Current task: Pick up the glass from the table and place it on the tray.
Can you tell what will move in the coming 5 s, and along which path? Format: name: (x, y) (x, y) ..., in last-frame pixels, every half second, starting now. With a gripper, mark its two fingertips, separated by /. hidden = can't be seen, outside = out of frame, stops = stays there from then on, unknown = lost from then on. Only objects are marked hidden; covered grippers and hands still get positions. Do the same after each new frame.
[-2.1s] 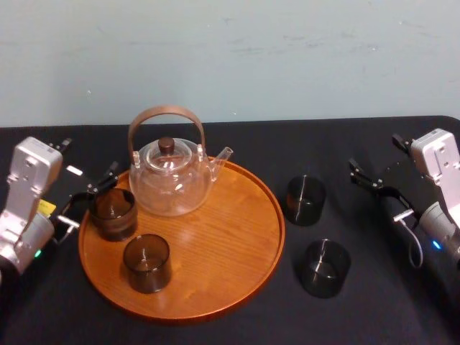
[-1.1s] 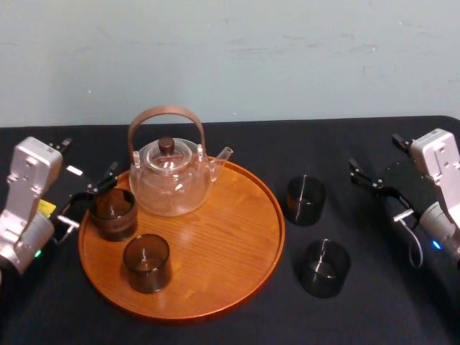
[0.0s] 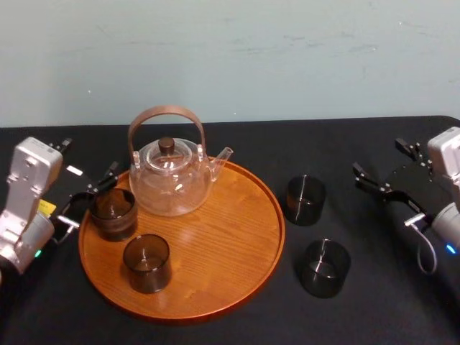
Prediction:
robot's right gripper: (358, 163)/(398, 142) (370, 182)/(409, 161) (372, 226)/(407, 200) (366, 262)/(395, 230) (352, 282)/(377, 246) (335, 288)/(358, 249) (322, 280)/(345, 243) (313, 278)/(335, 241) (308, 275)/(330, 238) stops

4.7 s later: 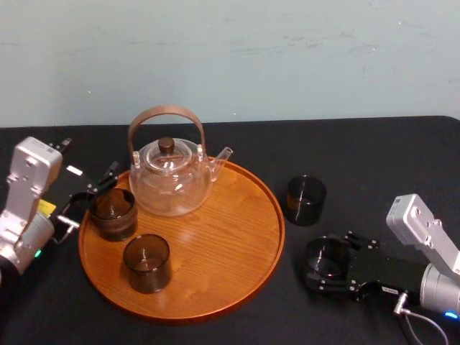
smoky glass cup: (326, 265) (326, 264) (322, 240) (286, 225) (253, 228) (235, 241) (226, 253) (227, 259) (227, 264) stops
robot's right gripper: (309, 273)/(329, 239) (310, 272)/(330, 238) (308, 250)/(328, 215) (268, 232)/(288, 196) (235, 236)/(253, 199) (214, 255)/(230, 216) (210, 262)/(226, 225) (211, 267)/(227, 231) (212, 272)/(228, 236) stops

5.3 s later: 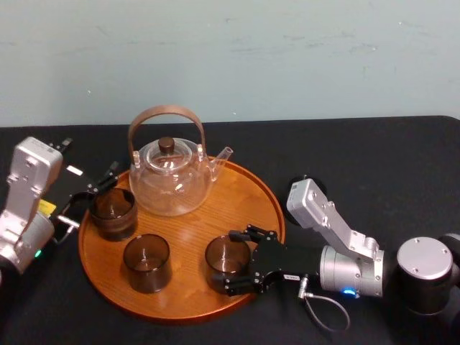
robot's right gripper: (212, 274)/(229, 235) (239, 275)/(255, 234) (281, 271)/(299, 230) (315, 240)/(341, 210) (330, 228)/(359, 202) (322, 216)/(351, 192) (305, 212)/(333, 187) (294, 208)/(321, 184) (289, 205)/(315, 182) stops

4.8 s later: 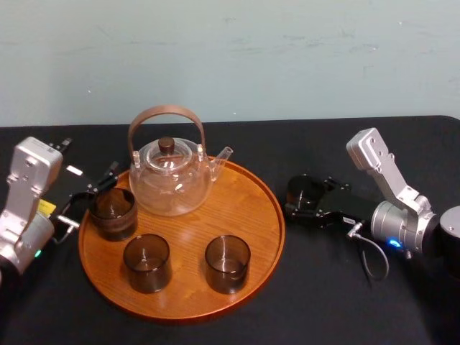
smoky glass cup: (305, 200) (307, 196) (310, 185) (295, 165) (264, 174) (249, 190) (244, 204) (244, 208) stops
robot's right gripper: (288, 204)/(313, 182) (289, 204)/(313, 182) (293, 189)/(318, 166) (278, 169)/(302, 144) (241, 180)/(263, 152) (230, 201)/(250, 173) (228, 213)/(248, 185) (228, 216)/(248, 189) (229, 218)/(249, 191) stops

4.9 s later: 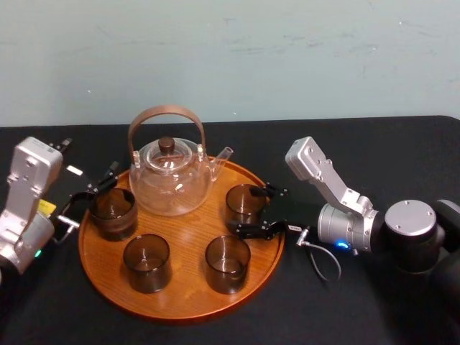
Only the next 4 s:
robot's right gripper: (229, 220)/(250, 190) (245, 223)/(266, 191) (286, 222)/(308, 189) (317, 178)/(351, 154) (330, 175)/(369, 155) stops

